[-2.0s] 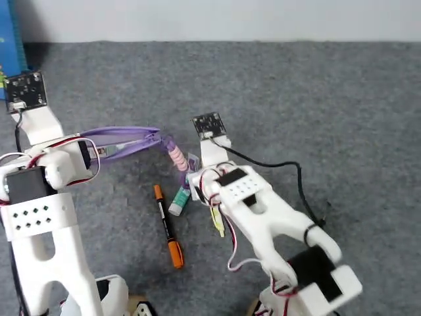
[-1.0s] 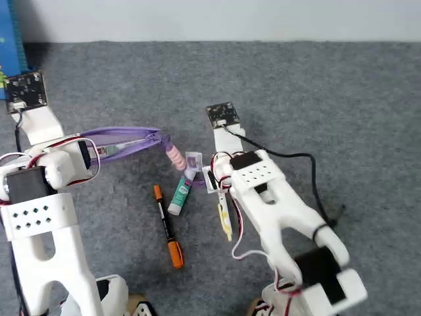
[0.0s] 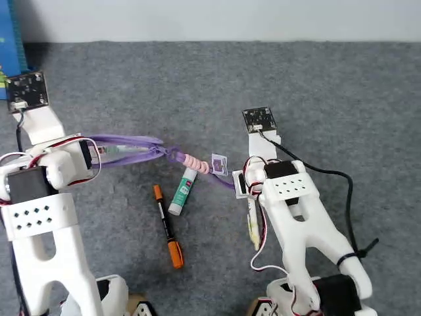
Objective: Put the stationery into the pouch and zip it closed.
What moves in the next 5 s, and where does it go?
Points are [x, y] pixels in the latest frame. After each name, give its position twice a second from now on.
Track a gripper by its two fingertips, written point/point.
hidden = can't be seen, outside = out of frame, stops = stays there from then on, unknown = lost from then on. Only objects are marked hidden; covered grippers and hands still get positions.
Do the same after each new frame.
yellow pen: [251, 209] [250, 212] [250, 212] [250, 212] [250, 212] [238, 201] [222, 188] [185, 160] [153, 119] [139, 109] [134, 121]
right gripper: [244, 188]/[253, 187] [243, 193]/[253, 191] [240, 195]/[259, 190] [236, 194]/[261, 188] [242, 192]/[254, 190] [228, 181]/[238, 177] [208, 167]/[219, 160] [170, 139]/[182, 131] [147, 101]/[163, 94] [135, 93]/[152, 86] [158, 111]/[182, 105]

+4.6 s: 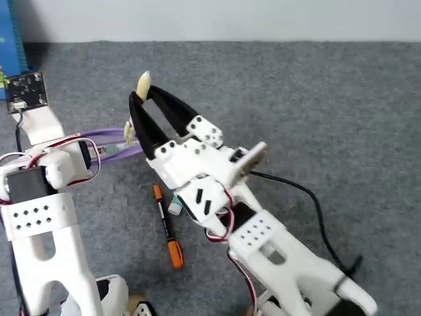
purple mesh zipper pouch: [118, 146] [117, 146] [117, 145] [110, 144] [102, 142] [100, 142] [100, 142] [120, 137] [137, 142] stops
yellow pen: [137, 109] [134, 124] [131, 140] hidden hidden hidden hidden [135, 140] hidden hidden hidden
green and white glue stick: [183, 192] [183, 192] [183, 192] [183, 192] [183, 192] [187, 188] [193, 186] [215, 179] [227, 161] [170, 131] [141, 113]
left gripper: [79, 149]/[82, 155] [79, 148]/[81, 155] [78, 148]/[81, 155] [73, 148]/[76, 155] [67, 149]/[70, 155] [66, 149]/[69, 155] [66, 149]/[69, 155] [81, 142]/[84, 149] [96, 144]/[99, 150] stops
right gripper: [133, 93]/[150, 86] [165, 115]/[190, 109] [197, 137]/[230, 132] [202, 159]/[235, 155] [201, 180]/[231, 177] [192, 181]/[216, 180] [185, 178]/[203, 178] [207, 168]/[222, 167] [217, 143]/[236, 142] [159, 115]/[181, 105] [130, 103]/[149, 93]

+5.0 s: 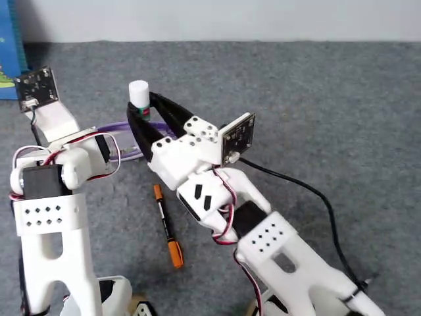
purple mesh zipper pouch: [137, 142] [132, 141] [127, 140] [116, 141] [112, 140] [110, 137] [111, 137] [130, 137] [137, 138] stops
yellow pen: hidden hidden hidden hidden hidden [107, 145] [110, 144] [134, 141] [141, 140] stops
orange and black marker: [168, 226] [168, 226] [168, 226] [168, 226] [168, 226] [172, 231] [194, 230] [196, 197] [178, 153] [155, 123] [143, 122]
left gripper: [96, 144]/[99, 150] [92, 144]/[94, 151] [88, 145]/[90, 151] [77, 146]/[81, 152] [75, 146]/[78, 153] [74, 147]/[78, 153] [76, 147]/[80, 153] [94, 146]/[97, 152] [101, 146]/[103, 153] stops
right gripper: [130, 103]/[149, 93] [146, 127]/[168, 116] [162, 152]/[186, 138] [175, 192]/[201, 181] [160, 211]/[182, 203] [160, 212]/[171, 208] [181, 206]/[190, 202] [185, 169]/[196, 163] [175, 128]/[190, 120] [152, 101]/[167, 92] [136, 97]/[154, 83]

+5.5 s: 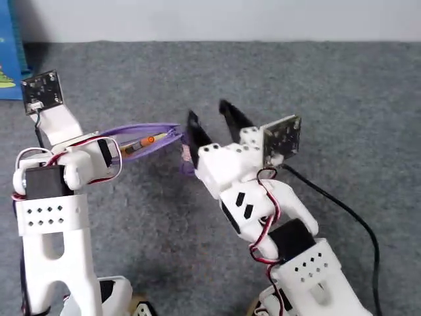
purple mesh zipper pouch: [136, 142] [136, 142] [137, 145] [139, 147] [153, 153] [189, 164] [224, 174] [252, 180] [271, 178] [276, 179] [279, 181]
yellow pen: [141, 142] [141, 142] [141, 145] [141, 147] [155, 152] [189, 160] [223, 168] [246, 172] [254, 170] [255, 172] [258, 175]
orange and black marker: [138, 145] [138, 145] [141, 148] [144, 151] [160, 155] [194, 163] [228, 172] [253, 175] [264, 173] [268, 174] [272, 175]
left gripper: [99, 148]/[102, 155] [99, 148]/[102, 155] [100, 147]/[103, 153] [101, 146]/[103, 152] [117, 144]/[123, 153] [154, 140]/[171, 156] [191, 137]/[219, 160] [214, 146]/[242, 174] [214, 175]/[230, 205] [230, 189]/[242, 216] [237, 187]/[258, 213]
right gripper: [191, 111]/[222, 100] [191, 151]/[220, 142] [197, 163]/[220, 155] [204, 175]/[221, 168] [211, 186]/[225, 180] [220, 196]/[234, 191] [229, 206]/[243, 202] [242, 207]/[256, 204] [261, 195]/[276, 191] [265, 197]/[281, 193] [268, 203]/[284, 199]

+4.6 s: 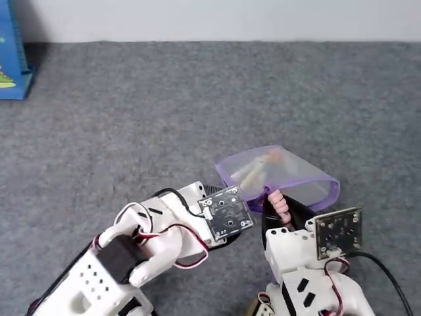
purple mesh zipper pouch: [276, 179] [280, 181] [281, 181] [280, 182] [276, 181] [262, 171] [245, 158] stops
green and white glue stick: [282, 165] [284, 165] [285, 165] [284, 166] [280, 167] [266, 162] [249, 155] stops
left gripper: [234, 191]/[246, 217] [238, 186]/[261, 212] [248, 193]/[261, 213] [252, 197]/[259, 211] [247, 198]/[252, 207] [230, 189]/[235, 196] [210, 178]/[214, 184] stops
right gripper: [266, 197]/[282, 194] [269, 204]/[285, 201] [271, 209]/[288, 206] [285, 207]/[301, 203] [317, 195]/[331, 189] [310, 198]/[323, 193] [293, 206]/[307, 203] [263, 206]/[289, 196] [237, 208]/[273, 191] [227, 209]/[258, 192] [229, 193]/[247, 184]

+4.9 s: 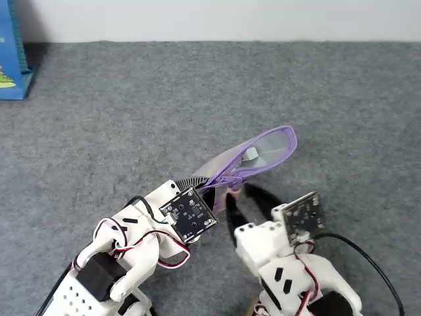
purple mesh zipper pouch: [245, 159] [245, 159] [245, 159] [246, 165] [243, 168] [238, 170] [234, 172] [230, 176] [217, 172] [199, 165] [207, 210]
yellow pen: hidden hidden hidden hidden hidden hidden [212, 173] [209, 176] [197, 175] hidden hidden
green and white glue stick: [249, 155] [249, 155] [249, 155] [252, 157] [245, 162] [235, 167] [225, 172] [221, 175] hidden hidden hidden
orange and black marker: hidden hidden [225, 174] [229, 176] [231, 173] [232, 169] [233, 165] [230, 168] [212, 166] hidden hidden
left gripper: [210, 178]/[214, 185] [210, 178]/[214, 185] [209, 179]/[214, 186] [212, 176]/[227, 194] [212, 178]/[227, 195] [212, 181]/[222, 194] [212, 185]/[218, 194] [210, 188]/[216, 196] [184, 174]/[215, 196] [150, 157]/[189, 173] [126, 155]/[170, 170]
right gripper: [229, 194]/[247, 184] [231, 189]/[249, 181] [232, 190]/[251, 185] [232, 194]/[252, 189] [262, 182]/[281, 178] [299, 166]/[317, 163] [337, 149]/[353, 149] [344, 151]/[355, 151] [310, 184]/[359, 180] [284, 189]/[324, 182] [277, 197]/[323, 184]

